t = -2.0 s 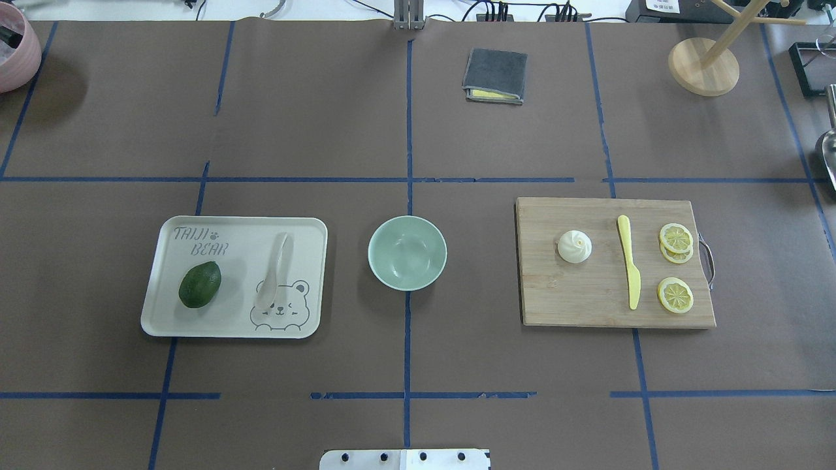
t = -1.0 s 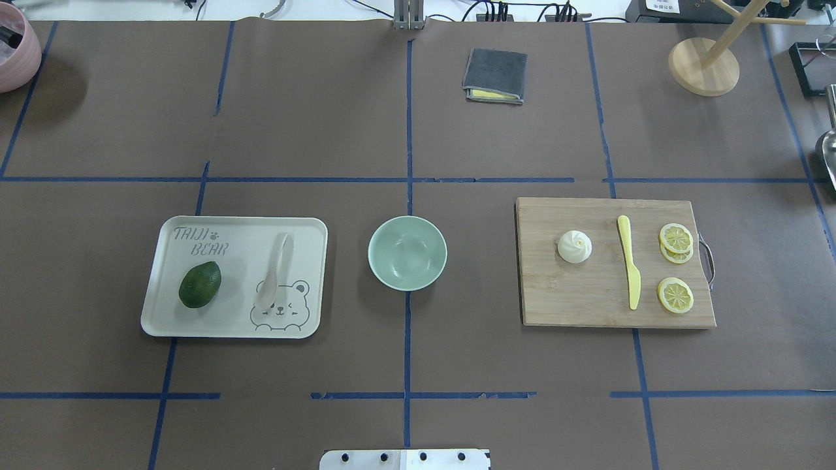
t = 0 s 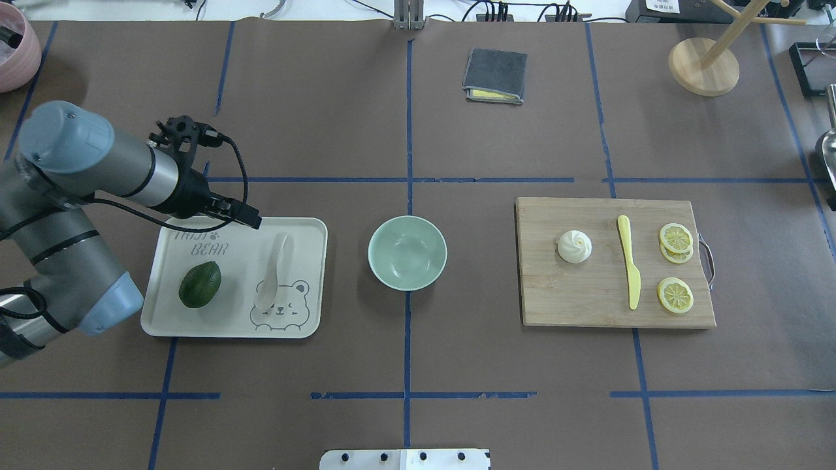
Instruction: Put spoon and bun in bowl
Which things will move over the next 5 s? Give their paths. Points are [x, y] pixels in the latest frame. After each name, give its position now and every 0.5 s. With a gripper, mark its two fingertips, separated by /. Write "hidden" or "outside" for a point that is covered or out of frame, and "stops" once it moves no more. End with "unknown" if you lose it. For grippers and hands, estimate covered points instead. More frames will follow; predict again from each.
white soup spoon: [274, 273] [274, 273] [274, 273] [274, 273] [268, 274] [282, 271] [348, 253] [393, 243] [405, 239] stops
robot's left gripper: [215, 211]/[256, 222] [251, 232]/[288, 241] [258, 243]/[291, 250] [265, 247]/[285, 252] [269, 249]/[280, 251] [284, 245]/[287, 245] [347, 219]/[350, 219] [395, 205]/[400, 205] [395, 207]/[414, 207] [331, 179]/[363, 181] [255, 155]/[287, 164]
robot's right gripper: [831, 204]/outside [829, 207]/outside [827, 207]/outside [826, 207]/outside [826, 207]/outside [825, 206]/outside [818, 202]/outside [800, 195]/[835, 187] [785, 192]/[821, 185] [676, 171]/[719, 173] [552, 216]/[598, 219]

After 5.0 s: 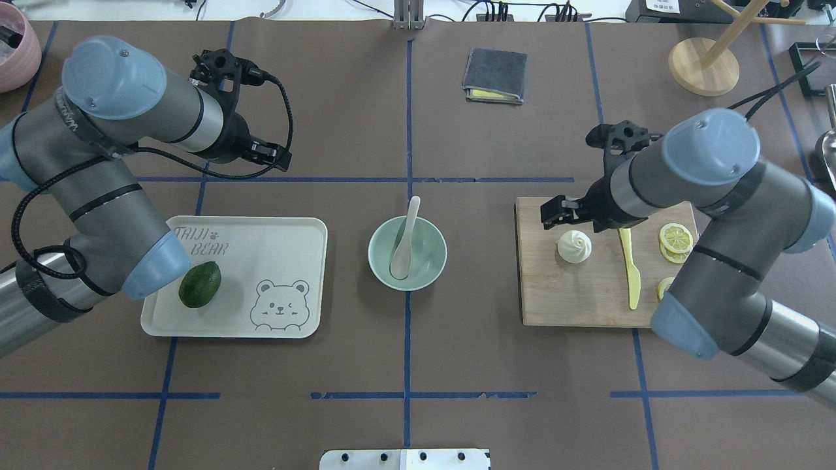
white steamed bun: [573, 247] [573, 247] [573, 247] [572, 245] [558, 237] [488, 238] [426, 250] [402, 258] [396, 269] stops
robot's left gripper: [253, 155]/[286, 164] [247, 157]/[281, 167] [246, 158]/[281, 168] [245, 158]/[281, 168] [245, 155]/[281, 165] [209, 160]/[246, 171] [198, 160]/[236, 172] [197, 160]/[236, 172] [150, 153]/[188, 170] outside/[24, 153] outside
robot's right gripper: [549, 222]/[595, 225] [550, 252]/[594, 252] [548, 251]/[591, 250] [558, 244]/[588, 243] [558, 231]/[568, 231] [478, 234]/[491, 236] [410, 243]/[428, 248] [393, 239]/[425, 247] [463, 219]/[512, 231] [648, 188]/[700, 190] [821, 162]/outside

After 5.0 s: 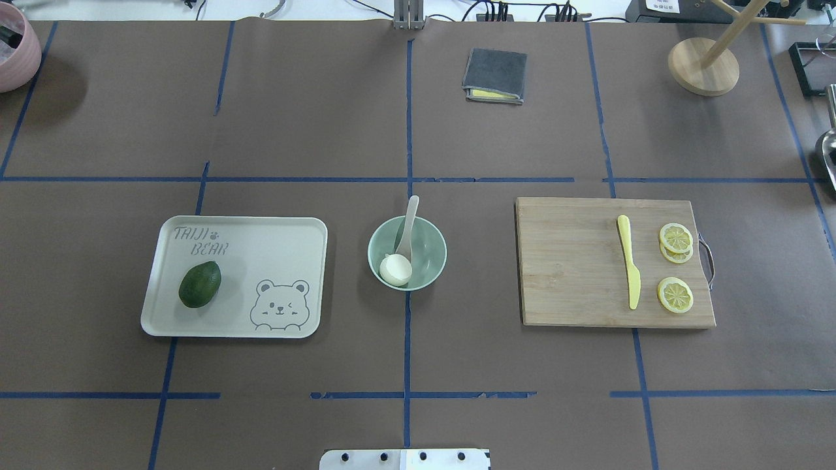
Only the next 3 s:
robot's right gripper: [833, 161]/outside outside outside outside outside outside outside

